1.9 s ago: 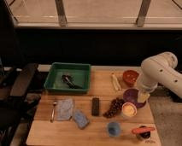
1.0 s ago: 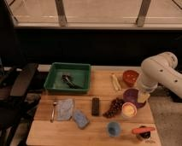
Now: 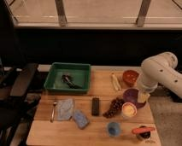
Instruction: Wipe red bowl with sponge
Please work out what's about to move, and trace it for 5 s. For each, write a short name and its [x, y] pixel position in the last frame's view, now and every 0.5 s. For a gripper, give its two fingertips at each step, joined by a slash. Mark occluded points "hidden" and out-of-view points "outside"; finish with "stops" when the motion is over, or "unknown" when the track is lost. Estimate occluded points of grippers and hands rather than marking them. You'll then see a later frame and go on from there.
robot's right gripper: [140, 104]/[135, 87] [134, 103]/[128, 86] [115, 108]/[106, 90] [91, 120]/[82, 102] [83, 131]/[73, 113] [83, 131]/[73, 113] [81, 129]/[78, 111] [82, 130]/[83, 113] [81, 130]/[84, 113] [82, 128]/[86, 112] [77, 130]/[81, 115]

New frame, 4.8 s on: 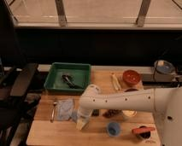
blue sponge: [80, 119] [80, 120] [79, 117] [79, 110] [85, 98] [98, 95] [98, 95] [108, 89] [121, 82] [130, 77] [132, 76]
robot's right gripper: [78, 129]/[83, 114] [77, 128]/[79, 119] [78, 123]/[78, 122] [77, 111]/[77, 110] [84, 100]/[83, 98] [98, 96]/[98, 95] [98, 96]/[98, 95] [106, 90]/[106, 89] [120, 82]/[120, 82] [129, 76]/[129, 76] [130, 76]/[130, 76]

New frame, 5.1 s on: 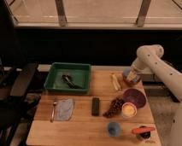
blue sponge: [132, 76] [133, 75] [134, 75] [134, 75] [134, 73] [131, 73] [134, 74] stops
robot's right gripper: [130, 76]/[130, 76] [132, 75]/[133, 74] [132, 77]/[132, 76] [134, 76]/[134, 75] [134, 73]/[134, 72] [130, 73]/[130, 72] [133, 75]/[134, 75] [135, 75]/[135, 74] [130, 73]/[130, 73] [131, 76]/[131, 76] [135, 76]/[135, 76]

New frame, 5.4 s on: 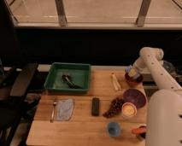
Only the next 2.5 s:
blue sponge: [133, 72] [131, 74] [134, 76] [137, 76] stops
robot's right gripper: [132, 73]/[132, 73] [130, 75]/[130, 74] [134, 78]/[134, 77] [135, 74]/[136, 73] [131, 74]/[132, 73] [131, 76]/[132, 75]

